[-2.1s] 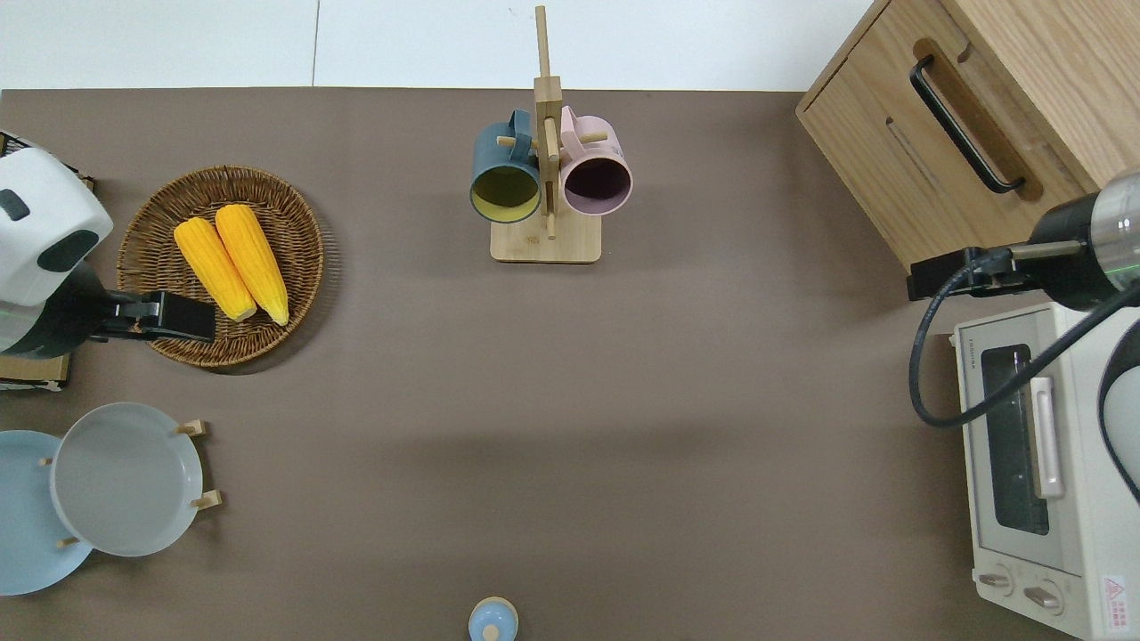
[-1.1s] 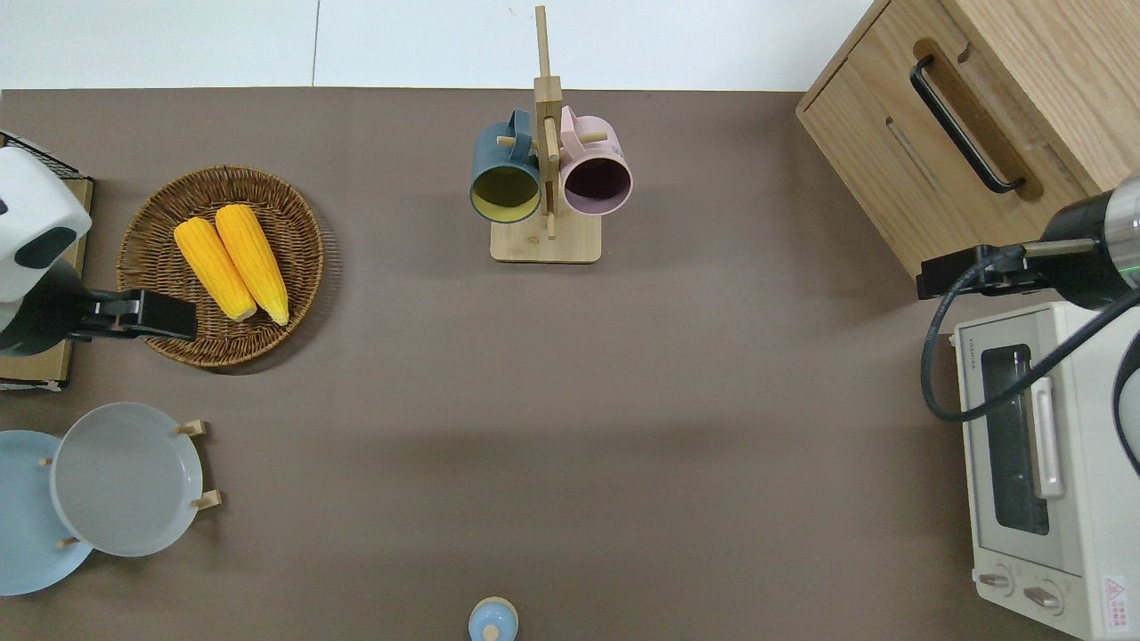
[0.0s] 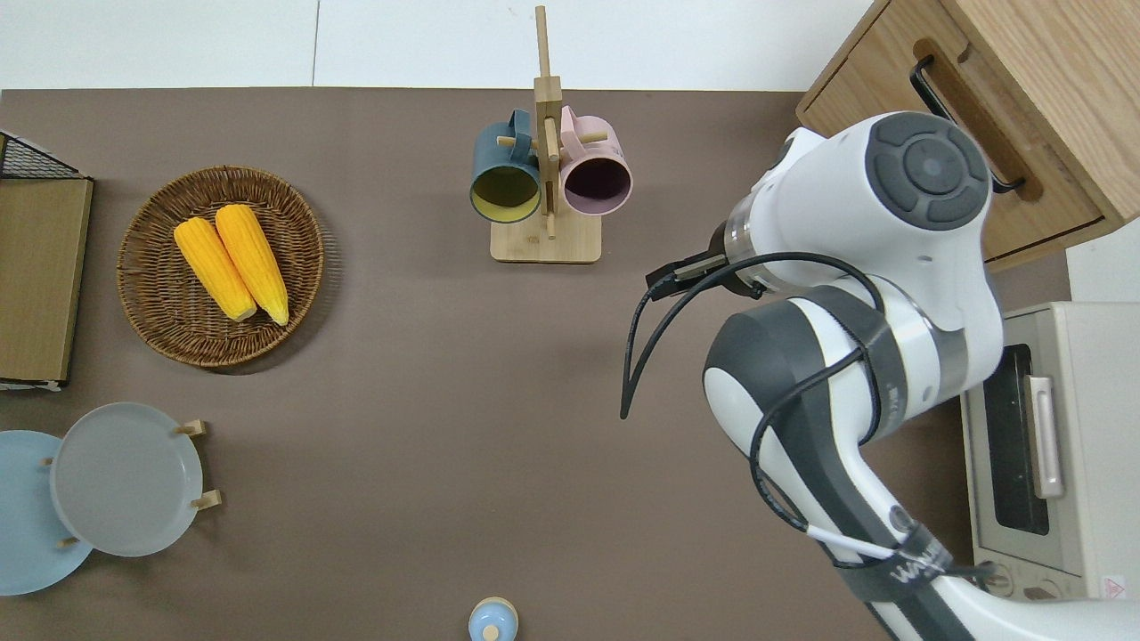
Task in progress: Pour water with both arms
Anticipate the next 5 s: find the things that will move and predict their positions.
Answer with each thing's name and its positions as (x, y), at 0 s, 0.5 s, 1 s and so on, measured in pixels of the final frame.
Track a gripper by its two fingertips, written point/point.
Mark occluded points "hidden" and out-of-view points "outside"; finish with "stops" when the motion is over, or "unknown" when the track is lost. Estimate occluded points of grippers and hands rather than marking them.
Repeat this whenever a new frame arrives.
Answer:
pink mug: (595, 166) (595, 166) (595, 166) (596, 164) (596, 160) (596, 155) (602, 155) (617, 156) (635, 155) (684, 148) (734, 167)
right gripper: (648, 276)/(655, 292) (612, 236)/(621, 253) (593, 197)/(603, 220) (591, 179)/(600, 203) (598, 179)/(603, 199) (601, 176)/(607, 192) (607, 177)/(613, 193) (621, 178)/(626, 193) (638, 178)/(644, 193) (686, 170)/(691, 187) (736, 185)/(742, 201)

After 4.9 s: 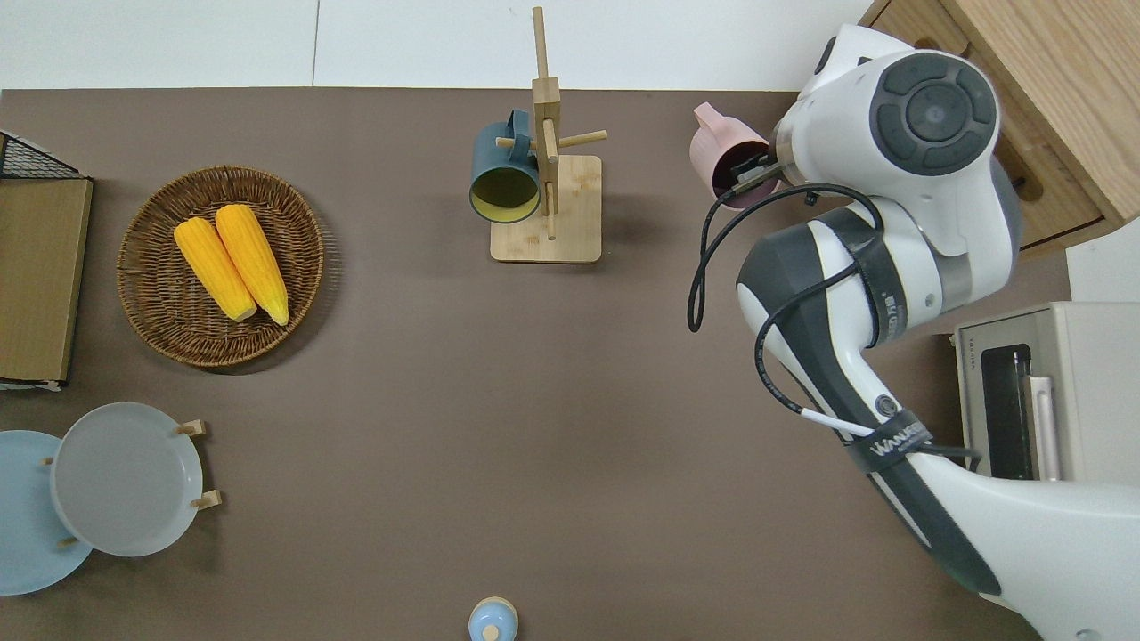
pink mug: (732, 157) (745, 235) (696, 312) (606, 348) (516, 384) (449, 408) (429, 411) (420, 402) (418, 394) stops
white and clear water bottle: hidden hidden hidden hidden hidden (21, 355) (42, 372) (58, 379) (65, 378) (80, 377) (123, 380)
left gripper: outside outside outside outside outside outside (85, 372)/(78, 399) (97, 374)/(88, 402) (106, 376)/(97, 402) (125, 379)/(116, 405) (179, 389)/(166, 414)
right gripper: (734, 176)/(739, 192) (748, 244)/(755, 258) (716, 304)/(730, 312) (622, 339)/(635, 341) (528, 373)/(541, 370) (458, 396)/(471, 390) (438, 398)/(450, 391) (428, 391)/(442, 384) (420, 385)/(437, 376) (415, 374)/(433, 372) (447, 344)/(456, 365)

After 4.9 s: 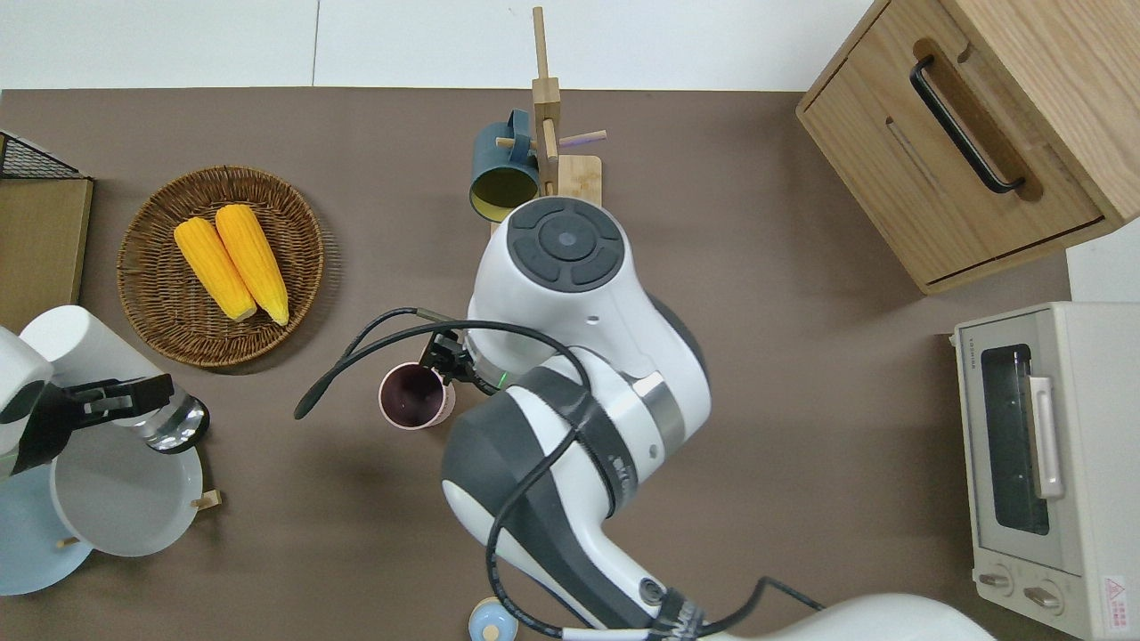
white and clear water bottle: (112, 377) (191, 400) (264, 447) (321, 471) (354, 478) (369, 476) (377, 474) (385, 470) stops
left gripper: (169, 386)/(157, 411) (240, 415)/(223, 435) (309, 465)/(282, 479) (366, 493)/(330, 503) (399, 501)/(356, 509) (413, 497)/(367, 505) (420, 491)/(371, 498) (427, 483)/(375, 491) (431, 473)/(374, 482) (429, 471)/(367, 478) (426, 465)/(361, 474)
right gripper: (427, 347)/(438, 369) (578, 320)/(579, 344) (739, 295)/(744, 318) (831, 281)/(837, 303) (877, 276)/(881, 297) (890, 275)/(893, 296) stops

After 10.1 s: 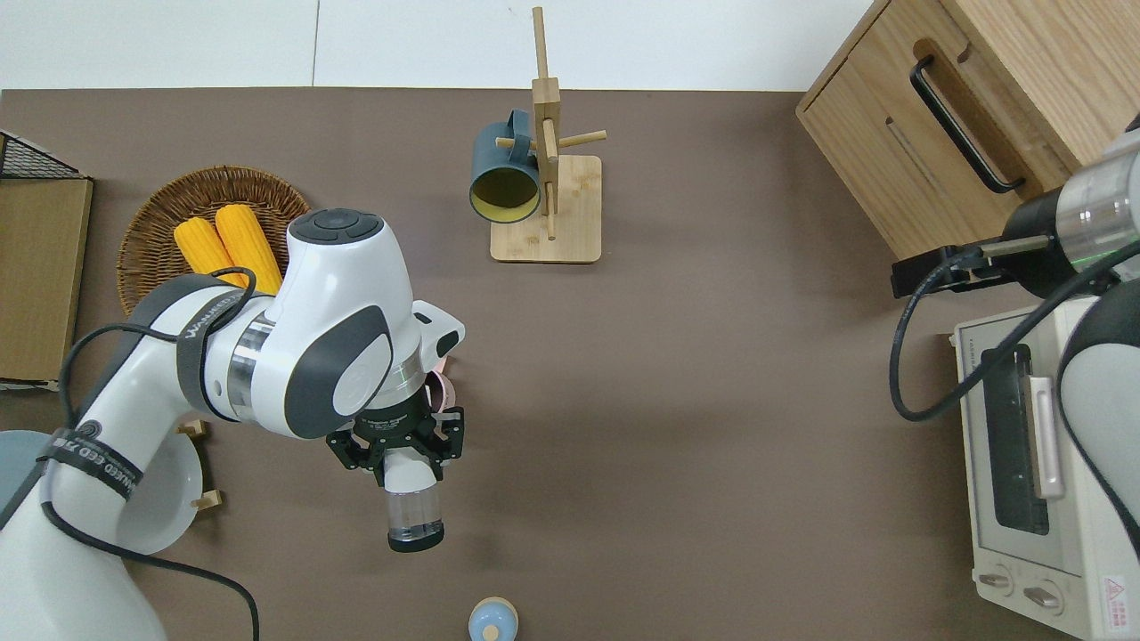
white and clear water bottle: (408, 465) (406, 468) (400, 461) (398, 463) (396, 467) (393, 477) (391, 473) (388, 468) (377, 455) (310, 401) (234, 353)
left gripper: (440, 474)/(379, 479) (438, 477)/(378, 482) (432, 468)/(370, 473) (430, 470)/(367, 475) (428, 474)/(366, 480) (430, 478)/(362, 486) (434, 462)/(364, 479) (435, 458)/(373, 477) (426, 453)/(376, 471) (355, 401)/(322, 425) (280, 352)/(258, 380)

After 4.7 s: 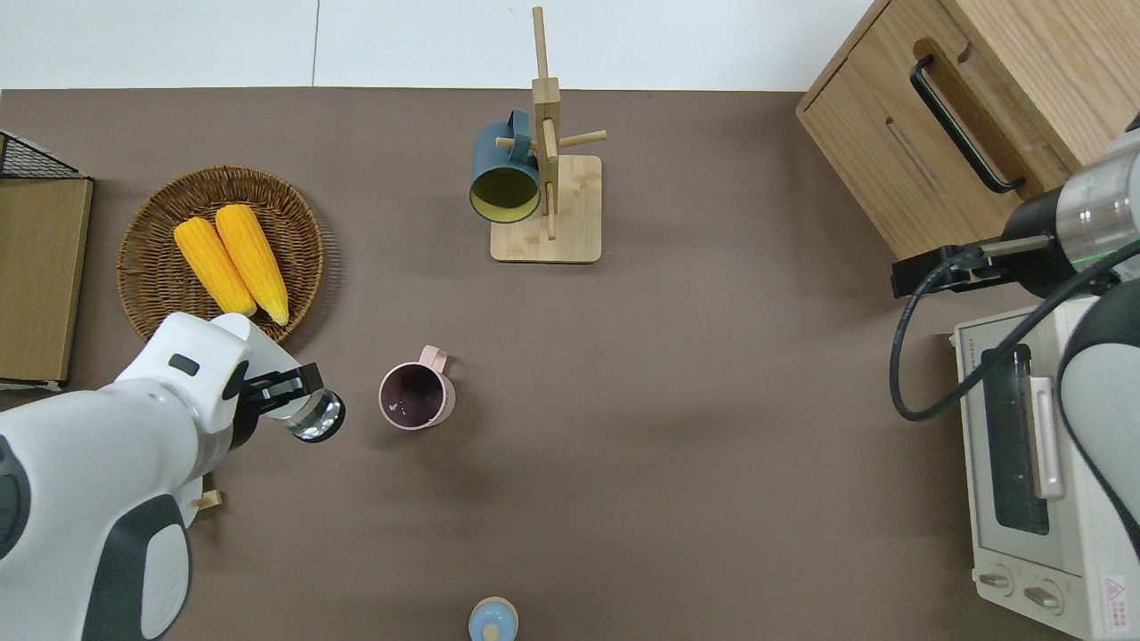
white and clear water bottle: (274, 377) (199, 332) (148, 301) (94, 272) (21, 267) hidden hidden hidden hidden hidden hidden
left gripper: (317, 376)/(292, 402) (247, 331)/(229, 361) (201, 300)/(185, 331) (147, 269)/(134, 301) (30, 239)/(23, 272) outside outside outside outside outside outside

